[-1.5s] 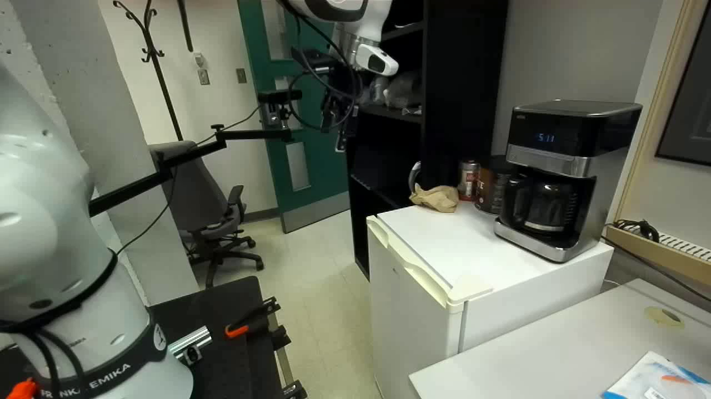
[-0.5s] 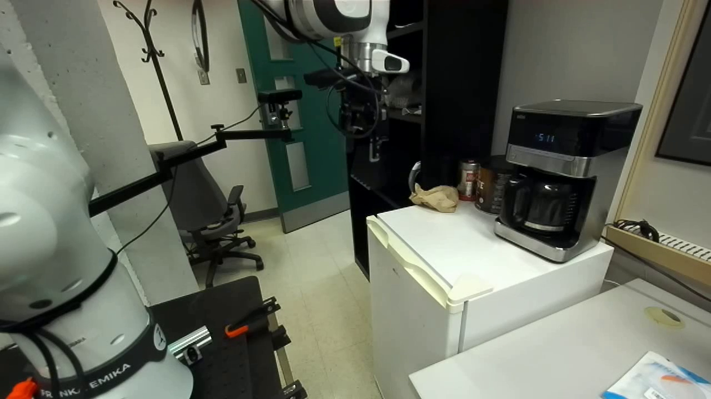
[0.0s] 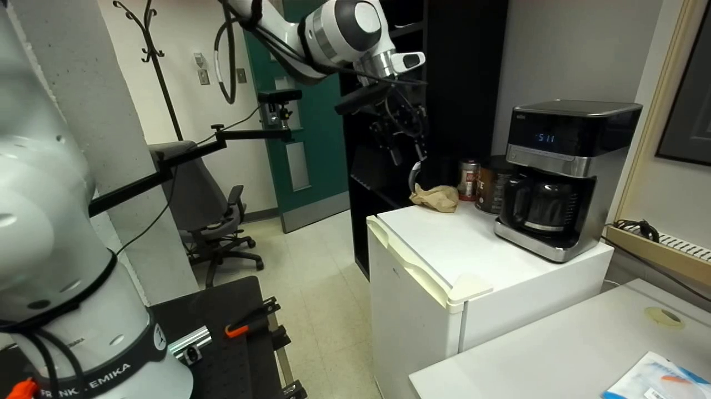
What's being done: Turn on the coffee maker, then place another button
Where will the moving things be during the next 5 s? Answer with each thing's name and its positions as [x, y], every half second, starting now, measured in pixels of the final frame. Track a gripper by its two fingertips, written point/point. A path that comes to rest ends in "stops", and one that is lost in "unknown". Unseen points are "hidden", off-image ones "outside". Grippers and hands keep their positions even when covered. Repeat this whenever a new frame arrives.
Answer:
gripper: [422, 160]/[399, 164] [461, 148]/[456, 151] [488, 133]/[488, 134] [493, 158]/[493, 159] [506, 157]/[506, 158] [514, 158]/[514, 159] [519, 156]/[519, 156] [520, 158]/[519, 158] [520, 155]/[519, 155] [513, 157]/[513, 157] [511, 157]/[511, 157]

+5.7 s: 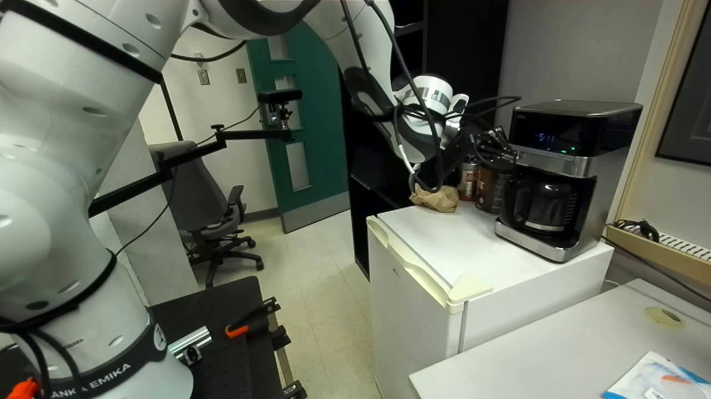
gripper: [518, 157]/[517, 157] [519, 156]/[519, 156] [513, 157]/[513, 157] [533, 156]/[533, 156] [554, 158]/[553, 158] [564, 158]/[564, 158] [567, 153]/[567, 154] [566, 157]/[566, 157] [570, 156]/[570, 156] [570, 159]/[570, 159] [564, 164]/[563, 164]

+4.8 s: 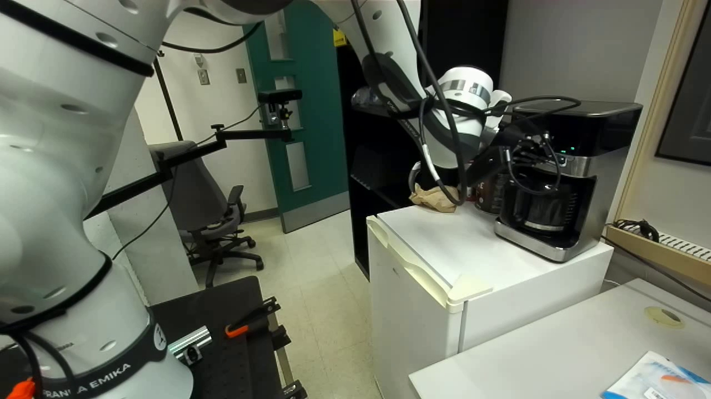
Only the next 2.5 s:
gripper: [566, 163]/[565, 163] [564, 163]/[563, 163] [566, 160]/[565, 160] [566, 159]/[565, 159] [563, 159]/[563, 159] [547, 158]/[547, 158]

